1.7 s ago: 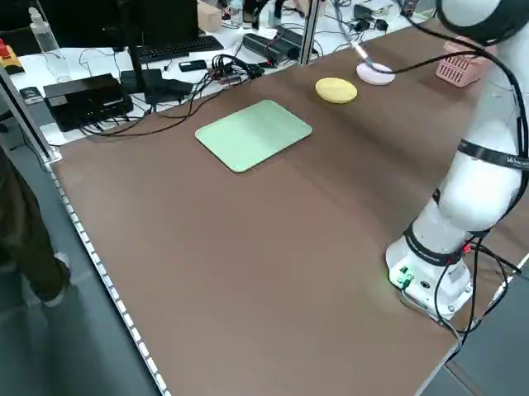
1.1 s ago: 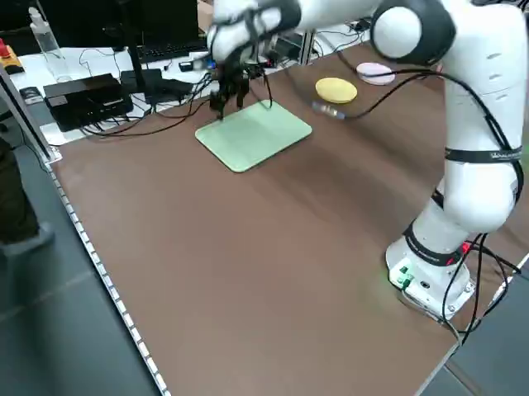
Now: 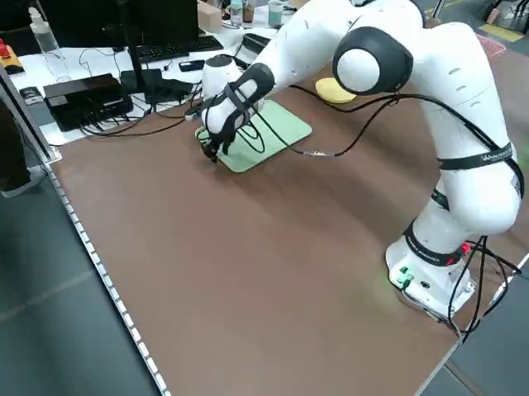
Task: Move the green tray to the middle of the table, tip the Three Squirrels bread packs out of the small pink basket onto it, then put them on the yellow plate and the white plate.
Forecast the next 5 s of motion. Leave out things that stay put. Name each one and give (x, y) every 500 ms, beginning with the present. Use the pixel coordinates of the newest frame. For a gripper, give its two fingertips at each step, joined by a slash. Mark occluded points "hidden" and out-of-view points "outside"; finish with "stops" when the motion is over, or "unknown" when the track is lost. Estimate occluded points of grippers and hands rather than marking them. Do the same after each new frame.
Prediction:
green tray: (254, 135) (253, 135) (270, 141) (298, 150) (325, 156) (350, 145) (374, 135) (390, 128) (407, 120) stops
left gripper: (213, 163)/(226, 153) (215, 160)/(221, 156) (233, 164)/(236, 161) (261, 172)/(264, 169) (289, 176)/(292, 173) (315, 163)/(319, 161) (340, 152)/(343, 149) (357, 145)/(361, 142) (374, 138)/(379, 134) (336, 97)/(350, 91) (302, 59)/(322, 51)

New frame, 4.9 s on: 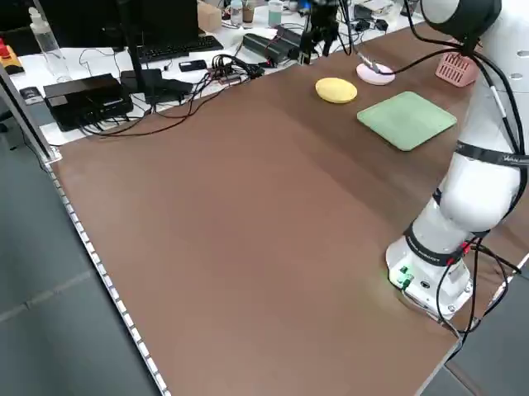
small pink basket: (469, 59) (469, 59) (469, 59) (469, 59) (469, 59) (469, 59) (469, 59) (467, 54) (462, 39) (451, 43) (439, 50)
left gripper: (306, 64)/(326, 56) (286, 39)/(307, 30) (274, 24)/(296, 14) stops
right gripper: outside outside (457, 64)/(467, 59) (457, 64)/(467, 59) (457, 64)/(466, 59) (457, 65)/(466, 60) (459, 64)/(465, 61) (460, 56)/(464, 54) (460, 38)/(463, 36) (451, 35)/(454, 33) (440, 35)/(443, 33)

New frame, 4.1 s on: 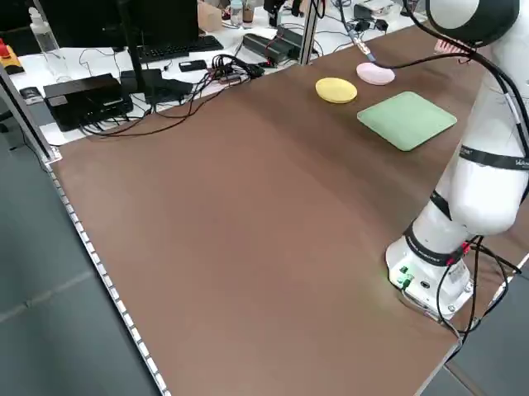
small pink basket: (461, 36) (449, 44) (436, 52) (427, 61) (417, 70) (408, 77) (404, 83) (402, 90) (400, 96) stops
left gripper: (274, 26)/(296, 17) (273, 26)/(296, 17) (272, 26)/(296, 17) (269, 25)/(293, 16) (266, 24)/(290, 15) (260, 20)/(284, 11) (258, 18)/(282, 8) stops
right gripper: (460, 35)/(463, 33) (448, 35)/(452, 33) (437, 35)/(441, 33) (430, 40)/(433, 38) (423, 46)/(426, 44) (418, 51)/(421, 49) (416, 56)/(420, 55) (416, 62)/(419, 61) (415, 68)/(418, 66) stops

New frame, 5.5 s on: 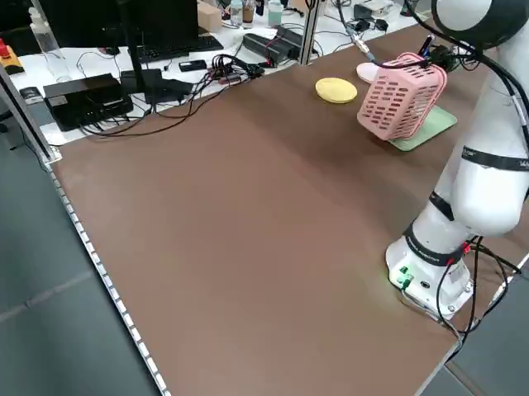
small pink basket: (402, 97) (405, 96) (408, 94) (412, 92) (415, 91) (415, 91) (414, 91) (414, 90) (414, 90) (413, 89) (411, 85)
left gripper: (260, 16)/(284, 6) (263, 15)/(288, 5) (267, 14)/(291, 5) (271, 14)/(295, 4) (273, 12)/(297, 2) (274, 12)/(297, 2) (274, 12)/(298, 2) (275, 12)/(299, 3) (275, 13)/(299, 4) stops
right gripper: (422, 68)/(425, 66) (426, 66)/(429, 65) (430, 65)/(433, 63) (434, 64)/(438, 62) (439, 63)/(442, 62) (439, 63)/(442, 61) (438, 63)/(442, 61) (438, 62)/(442, 60) (439, 61)/(442, 59) (439, 60)/(442, 58) (438, 54)/(441, 52)

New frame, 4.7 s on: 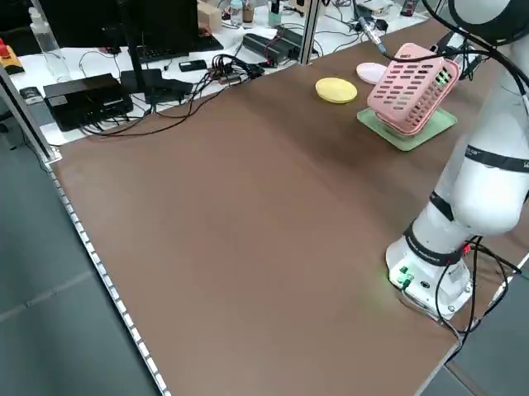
small pink basket: (413, 89) (410, 83) (407, 76) (408, 69) (415, 58) (423, 48) (431, 45) (440, 44) (449, 43) (455, 51) (460, 59)
left gripper: (275, 14)/(299, 5) (276, 18)/(300, 9) (276, 22)/(300, 14) (281, 36)/(306, 28) (294, 64)/(318, 56) (307, 93)/(330, 84) (329, 101)/(349, 92) (352, 106)/(370, 95) (376, 110)/(391, 99) (378, 113)/(392, 103) (380, 117)/(393, 107)
right gripper: (439, 59)/(442, 58) (437, 51)/(440, 49) (434, 42)/(438, 40) (434, 33)/(437, 31) (435, 25)/(439, 24) (437, 17)/(440, 16) (440, 21)/(443, 19) (443, 28)/(446, 26) (446, 35)/(450, 33) (451, 46)/(455, 44) (457, 57)/(460, 55)

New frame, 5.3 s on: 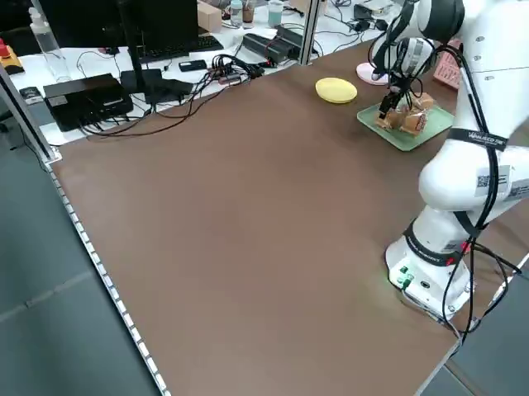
wrapped bread pack: (388, 118) (388, 118) (386, 117) (381, 116) (376, 115) stops
wrapped bread pack: (412, 123) (412, 123) (412, 123) (412, 123) (412, 123) (412, 123) (412, 123) (412, 123) (411, 124) (407, 128) (404, 131)
left gripper: (381, 119)/(393, 109) (381, 116)/(393, 106) (379, 115)/(390, 105) (373, 115)/(385, 104) (367, 115)/(379, 104) (371, 116)/(383, 105) (390, 116)/(401, 106) (409, 117)/(419, 108) (416, 119)/(426, 111) (407, 125)/(416, 118) (400, 130)/(408, 123)

